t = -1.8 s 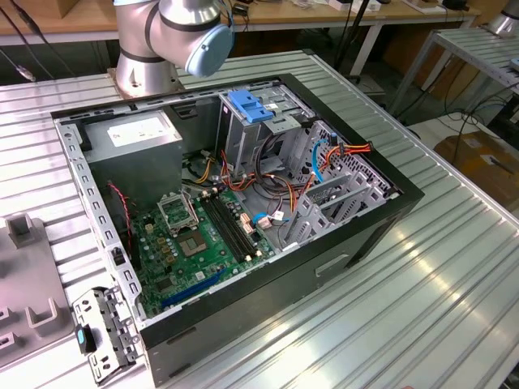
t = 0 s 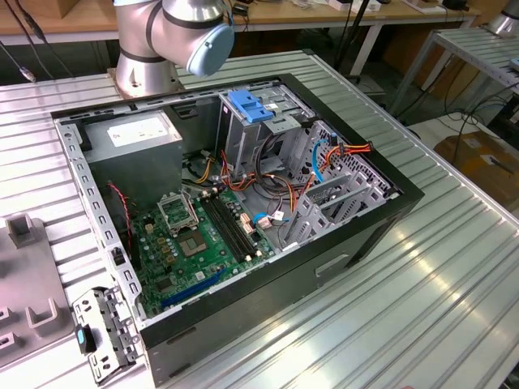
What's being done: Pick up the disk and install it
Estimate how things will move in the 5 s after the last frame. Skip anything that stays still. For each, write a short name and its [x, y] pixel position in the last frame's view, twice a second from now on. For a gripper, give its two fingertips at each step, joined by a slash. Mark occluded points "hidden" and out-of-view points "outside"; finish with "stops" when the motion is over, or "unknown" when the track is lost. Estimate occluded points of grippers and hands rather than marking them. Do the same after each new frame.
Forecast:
hard disk in blue caddy: hidden hidden hidden hidden hidden hidden [11, 75] [20, 70] [33, 65] [52, 63] [74, 60]
gripper: outside outside outside outside outside outside outside outside outside [5, 28]/[11, 42] [33, 26]/[40, 40]

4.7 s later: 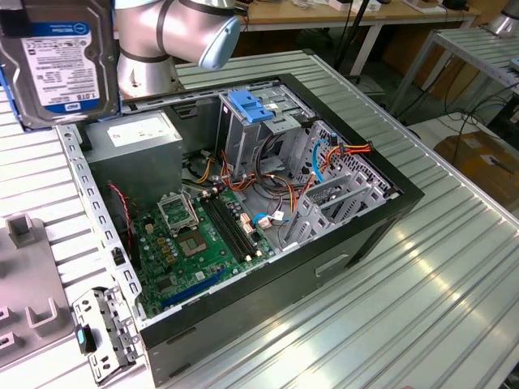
hard disk in blue caddy: [60, 62] [83, 59] [106, 57] [129, 54] [146, 54] [151, 58] [157, 61] [162, 64] [168, 67] stops
gripper: [16, 27]/[23, 41] [44, 25]/[51, 39] [72, 23]/[80, 36] [101, 21]/[110, 34] [117, 22]/[126, 34] [122, 29]/[132, 41] [131, 32]/[141, 45] [136, 40]/[146, 53] [140, 42]/[150, 55] stops

